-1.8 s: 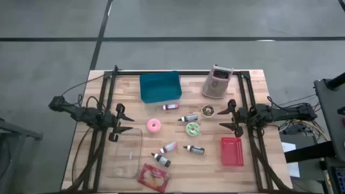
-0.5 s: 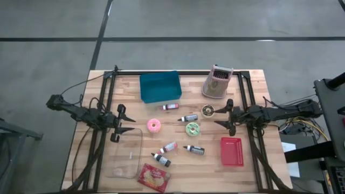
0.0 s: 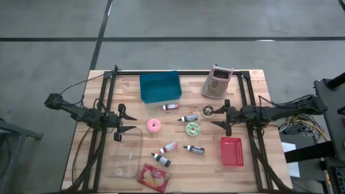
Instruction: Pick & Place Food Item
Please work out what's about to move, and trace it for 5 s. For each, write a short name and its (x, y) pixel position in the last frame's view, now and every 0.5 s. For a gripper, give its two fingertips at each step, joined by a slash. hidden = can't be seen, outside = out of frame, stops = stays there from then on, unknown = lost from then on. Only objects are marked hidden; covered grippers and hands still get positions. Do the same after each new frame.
robot's right gripper: (210, 122)/(210, 113) (206, 123)/(207, 114) (209, 126)/(209, 118) (210, 122)/(210, 114) (208, 120)/(207, 111) (207, 121)/(207, 113) (206, 118)/(206, 114) (206, 117)/(206, 116) (205, 117)/(205, 117) (204, 120)/(204, 120) (212, 128)/(212, 128)

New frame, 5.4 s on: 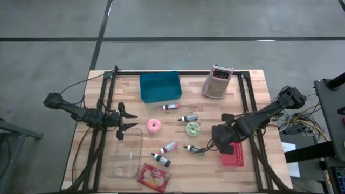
robot's right gripper: (221, 136)/(221, 135) (228, 145)/(228, 145) (230, 152)/(230, 151) (230, 154)/(230, 154) (232, 153)/(232, 153) (230, 155)/(231, 153) (230, 158)/(231, 150) (229, 152)/(231, 144) (210, 141)/(212, 132) (198, 135)/(198, 127) (196, 138)/(196, 130)

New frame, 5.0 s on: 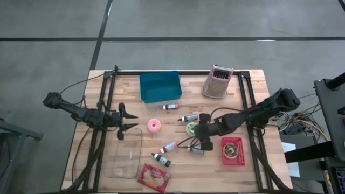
pink donut: (154, 125) (154, 125) (154, 125) (154, 125) (154, 125) (154, 125) (154, 125) (155, 125) (156, 124) (160, 118) (165, 110)
robot's left gripper: (138, 118)/(138, 124) (138, 118)/(139, 124) (140, 116)/(140, 122) (153, 122)/(153, 128) (157, 119)/(157, 125) (154, 119)/(154, 125) (154, 118)/(154, 125) (156, 119)/(156, 126) (157, 121)/(157, 122) (164, 115)/(164, 115) (164, 105)/(164, 106)
robot's right gripper: (196, 138)/(196, 130) (194, 138)/(194, 131) (193, 137)/(193, 129) (194, 136)/(194, 128) (198, 136)/(197, 128) (200, 136)/(199, 128) (200, 136)/(199, 128) (200, 136)/(199, 128) (199, 136)/(199, 128) (197, 137)/(196, 129) (187, 137)/(186, 129)

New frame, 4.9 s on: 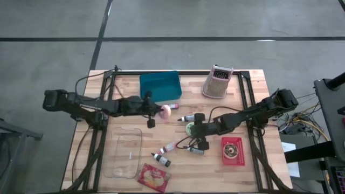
pink donut: (164, 112) (165, 106) (170, 106) (171, 106) (171, 106) (171, 107) (172, 109) (172, 111) (172, 114) (173, 114) (176, 114)
robot's left gripper: (165, 108)/(165, 108) (164, 102)/(164, 102) (171, 103)/(171, 103) (171, 103)/(171, 103) (171, 103)/(171, 103) (172, 104)/(172, 104) (172, 106)/(172, 107) (171, 109)/(172, 110) (171, 113)/(172, 117) (170, 111)/(170, 124) (167, 111)/(166, 124)
robot's right gripper: (190, 137)/(189, 129) (177, 128)/(178, 119) (176, 117)/(178, 109) (175, 113)/(177, 105) (174, 111)/(176, 105) (174, 111)/(174, 110) (175, 112)/(175, 112) (175, 113)/(175, 113) (176, 115)/(176, 115) (177, 115)/(177, 115) (180, 117)/(180, 117)

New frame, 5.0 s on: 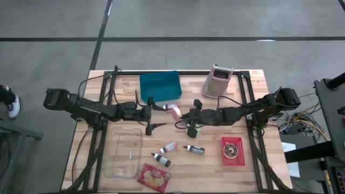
pink donut: (176, 114) (190, 119) (210, 124) (223, 136) (229, 146) (230, 151) (231, 150) (231, 149) (232, 148) hidden hidden
robot's left gripper: (167, 111)/(166, 124) (166, 113)/(165, 126) (166, 114)/(165, 126) (166, 114)/(165, 126) (166, 114)/(165, 126) (166, 113)/(166, 126) (166, 113)/(166, 126) (166, 114)/(166, 126) (166, 114)/(166, 126) (165, 115)/(164, 127) (163, 125)/(161, 137)
robot's right gripper: (180, 117)/(180, 117) (192, 121)/(192, 121) (213, 129)/(213, 128) (226, 140)/(226, 140) (232, 154)/(232, 153) (233, 156)/(233, 155) (236, 153)/(240, 149) (238, 150)/(244, 144) (239, 148)/(246, 142) (227, 148)/(232, 141) (220, 142)/(224, 134)

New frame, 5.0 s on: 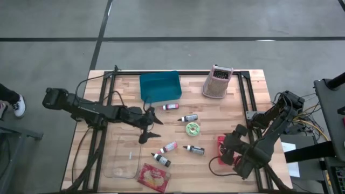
robot's left gripper: (163, 125)/(161, 137) (166, 133)/(164, 145) (167, 119)/(167, 131) (165, 108)/(166, 119) (164, 105)/(164, 116) (164, 104)/(165, 114) (165, 104)/(166, 114) (165, 105)/(165, 113) (165, 107)/(165, 110) (162, 106)/(163, 109) (159, 102)/(159, 106)
robot's right gripper: (220, 142)/(224, 134) (220, 141)/(223, 133) (220, 140)/(223, 132) (219, 140)/(223, 132) (219, 140)/(223, 132) (219, 140)/(223, 132) (219, 140)/(222, 132) (218, 140)/(222, 133) (218, 141)/(222, 133) (218, 141)/(221, 133) (208, 136)/(212, 128)

